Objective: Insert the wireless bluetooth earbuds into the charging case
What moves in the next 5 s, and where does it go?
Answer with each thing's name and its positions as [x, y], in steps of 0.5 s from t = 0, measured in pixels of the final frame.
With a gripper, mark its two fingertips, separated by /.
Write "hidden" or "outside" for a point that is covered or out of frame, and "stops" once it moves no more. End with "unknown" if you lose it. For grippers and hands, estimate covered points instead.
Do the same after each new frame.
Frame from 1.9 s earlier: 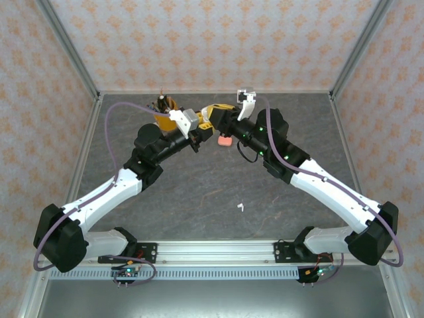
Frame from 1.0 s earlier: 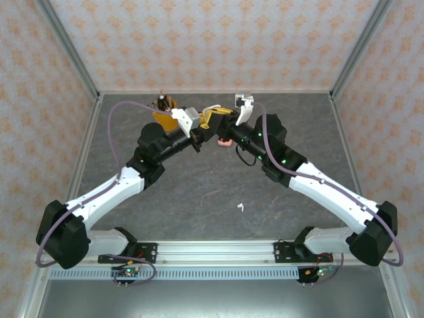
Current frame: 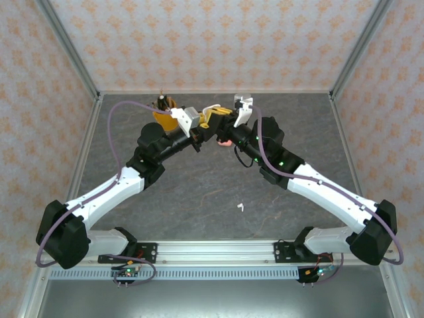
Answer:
white charging case: [211, 111] [211, 111] [210, 122] [208, 133] [209, 135] [208, 136] [207, 135] [208, 134] [208, 134] [209, 136] [210, 138]
robot's left gripper: [214, 116]/[217, 120] [214, 116]/[217, 120] [213, 121]/[217, 125] [212, 138]/[215, 141] [211, 139]/[214, 142] [209, 138]/[213, 141] [210, 136]/[213, 140] [211, 136]/[214, 140] [210, 136]/[214, 140] [209, 137]/[213, 140] [212, 139]/[215, 143]
robot's right gripper: [209, 111]/[213, 110] [211, 110]/[215, 109] [210, 114]/[214, 113] [208, 129]/[214, 129] [215, 119]/[227, 124] [213, 128]/[222, 135] [210, 130]/[218, 137] [209, 131]/[217, 137] stops

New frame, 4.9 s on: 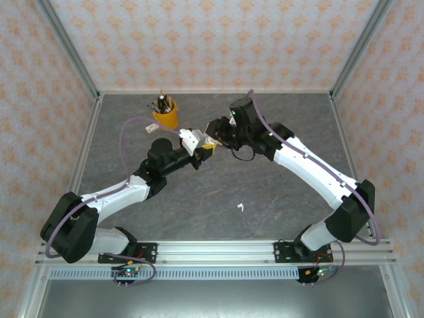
white charging case: [210, 138] [210, 139] [210, 139] [210, 142] [210, 147] [208, 151] [207, 152] [200, 146] [196, 143] stops
white earbud: [209, 139] [209, 140] [209, 140] hidden hidden hidden hidden [270, 192] [274, 191] stops
robot's left gripper: [212, 139]/[215, 143] [212, 139]/[215, 143] [212, 141]/[216, 145] [213, 143]/[216, 147] [212, 150]/[215, 154] [209, 156]/[212, 159] [209, 155]/[212, 158] [200, 150]/[204, 153] [196, 147]/[200, 150] stops
robot's right gripper: [208, 131]/[214, 136] [208, 131]/[214, 136] [209, 136]/[215, 140] [207, 140]/[213, 143] [206, 148]/[212, 150] [207, 153]/[210, 154] [214, 154]/[216, 154] [233, 169]/[236, 169] [253, 170]/[262, 174] [274, 176]/[284, 183] [273, 178]/[283, 184]

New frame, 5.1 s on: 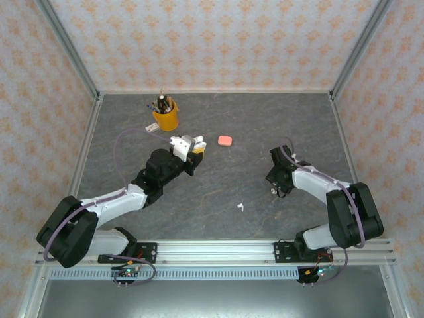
white earbud: [274, 191] [267, 195] [264, 195] [264, 195] [264, 195] [264, 195] [264, 195] [264, 195] [263, 195] stops
robot's right gripper: [273, 178]/[282, 185] [261, 187]/[269, 194] [262, 188]/[273, 194] [260, 190]/[272, 193] [259, 190]/[269, 192] [259, 190]/[269, 192] [259, 191]/[269, 193] [260, 192]/[268, 193] [261, 191]/[267, 193] [261, 191]/[266, 192] [260, 187]/[264, 188]

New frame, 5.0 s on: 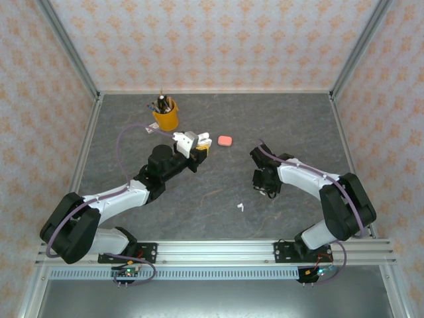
robot's right gripper: [260, 187]/[264, 188] [260, 188]/[264, 190] [256, 188]/[267, 192] [257, 191]/[269, 195] [247, 195]/[258, 197] [248, 185]/[260, 188] [253, 183]/[264, 191] [253, 188]/[262, 197] [255, 189]/[263, 198] [257, 191]/[263, 198] [258, 192]/[262, 196]

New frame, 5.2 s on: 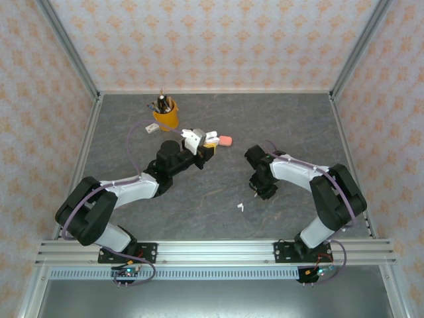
white charging case: [211, 138] [213, 137] [219, 135] [226, 132] [231, 126] [233, 122] [235, 122] [235, 123] stops
robot's left gripper: [212, 141]/[215, 144] [213, 140]/[216, 143] [215, 138]/[219, 142] [226, 135]/[229, 139] [232, 128]/[235, 132] [235, 124]/[238, 128] [236, 124]/[239, 128] [236, 125]/[239, 129] stops
robot's right gripper: [258, 192]/[262, 195] [260, 183]/[265, 186] [261, 151]/[266, 153] [253, 111]/[257, 112] [240, 111]/[244, 112] [232, 115]/[236, 116] [232, 119]/[236, 119] [233, 120]/[236, 120] [233, 122]/[237, 122] [231, 124]/[235, 124] [231, 125]/[237, 125]

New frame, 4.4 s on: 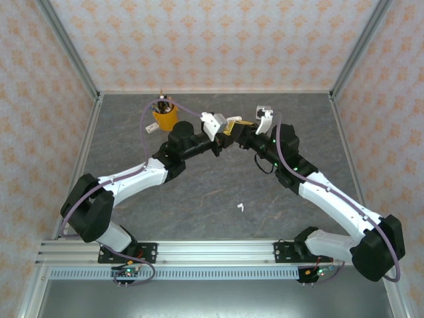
robot's right gripper: [231, 124]/[235, 123] [231, 126]/[236, 125] [232, 125]/[238, 125] [229, 120]/[238, 122] [236, 122]/[249, 125] [245, 139]/[246, 140] [238, 137]/[239, 137] [235, 135]/[235, 135] [235, 133]/[235, 133] [235, 131]/[236, 131] [237, 130]/[237, 130]

